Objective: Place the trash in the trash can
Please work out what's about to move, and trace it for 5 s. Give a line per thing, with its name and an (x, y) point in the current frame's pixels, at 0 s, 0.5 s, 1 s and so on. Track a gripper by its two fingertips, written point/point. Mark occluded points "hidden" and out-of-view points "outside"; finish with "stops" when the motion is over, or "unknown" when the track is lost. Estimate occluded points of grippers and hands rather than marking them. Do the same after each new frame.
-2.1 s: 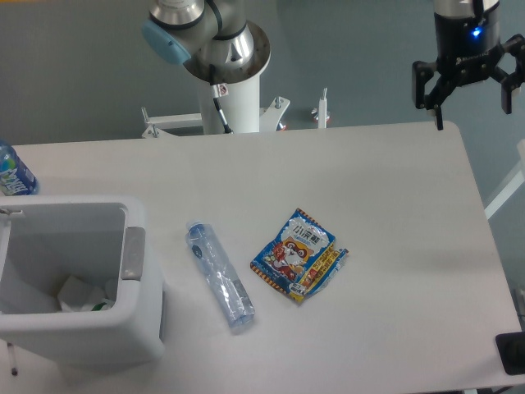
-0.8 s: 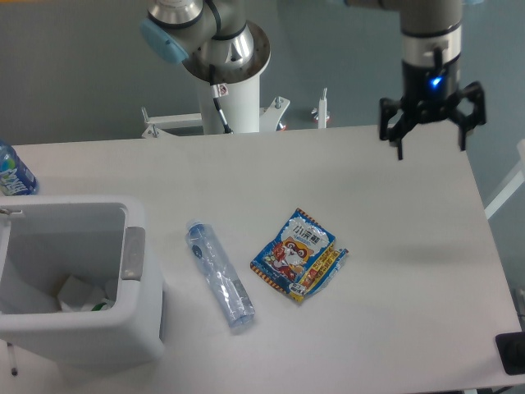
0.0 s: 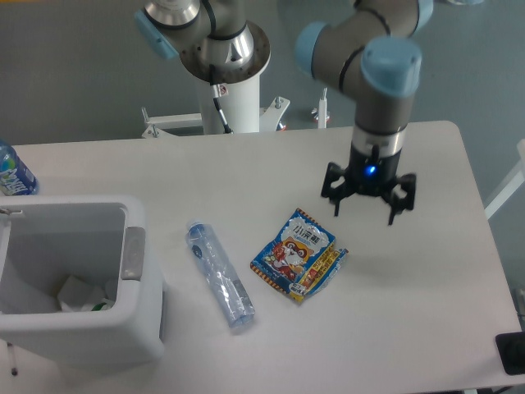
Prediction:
blue snack wrapper: (299, 256) (299, 256) (299, 256) (299, 256) (299, 256) (299, 256) (299, 256) (299, 256) (300, 259) (301, 262) (303, 266)
gripper: (389, 220)/(339, 212) (354, 253)/(310, 238) (341, 255)/(299, 240) (333, 262)/(292, 245) (328, 271)/(288, 254) (324, 272)/(285, 254) (319, 272)/(281, 254) (319, 273)/(281, 255) (321, 273)/(285, 256) (317, 272)/(286, 259) (307, 270)/(293, 264)

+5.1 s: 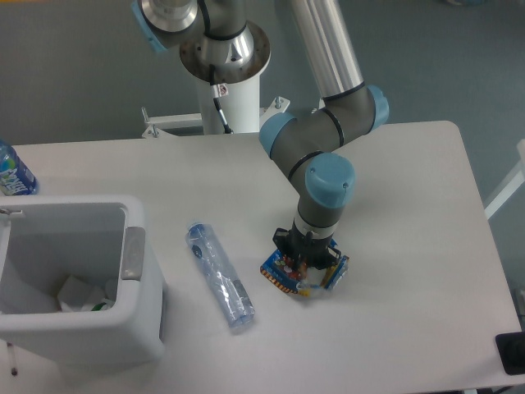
blue snack wrapper: (304, 267) (300, 268) (307, 264) (306, 270) (272, 268) (151, 255) (64, 261) (58, 277) (51, 284) (51, 278) (63, 280)
gripper: (307, 269)/(294, 265) (303, 266)/(301, 265) (312, 258)/(312, 258) (314, 270)/(314, 270) (294, 274)/(294, 274) (157, 257)/(157, 257) (61, 259)/(61, 259) (55, 272)/(55, 272) (59, 282)/(59, 282) (73, 284)/(25, 256) (77, 276)/(21, 243)

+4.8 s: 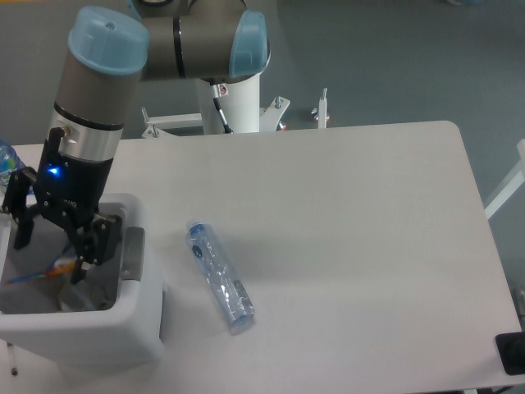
blue snack wrapper: (56, 274) (72, 287) (85, 297) stops
gripper: (76, 278)/(21, 246) (82, 278)/(26, 246) (214, 276)/(145, 264) (332, 268)/(274, 272) (369, 258)/(322, 270) (363, 263)/(319, 278) (335, 277)/(292, 290) (297, 289)/(252, 300) (270, 278)/(225, 288) (260, 278)/(217, 287) (253, 277)/(210, 285)

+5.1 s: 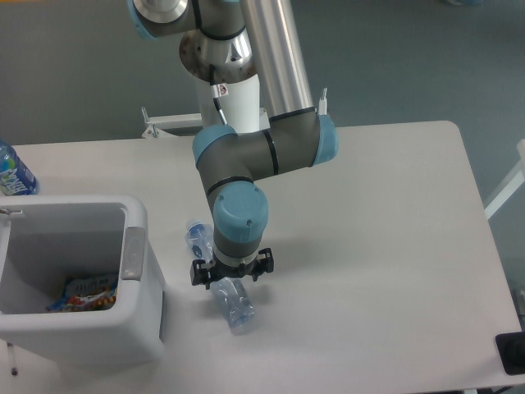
clear plastic bottle: (221, 276) (222, 275) (224, 275) (227, 276) (228, 274) (229, 273) (256, 280) (281, 284) (301, 284) (196, 275) (90, 267)
gripper: (252, 277)/(208, 284) (250, 276)/(207, 283) (246, 275)/(208, 281) (241, 274)/(211, 279) (240, 274)/(212, 278) (242, 274)/(213, 277) (270, 286)/(237, 289) (304, 287)/(265, 292) (318, 286)/(273, 287) (269, 276)/(218, 273) (123, 272)/(72, 260)

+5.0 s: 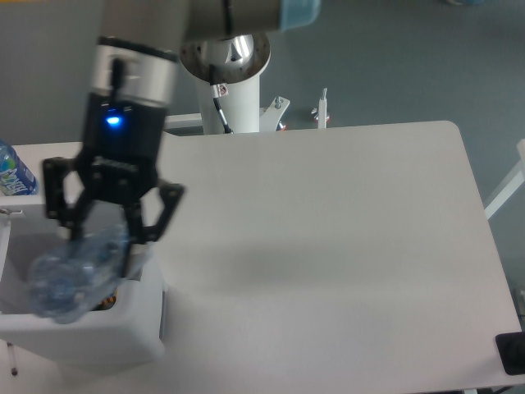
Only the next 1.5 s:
clear plastic bottle: (90, 267) (54, 271) (74, 274) (105, 275)
gripper: (123, 272)/(72, 260) (52, 277)/(6, 262) (64, 272)/outside (141, 272)/(68, 255)

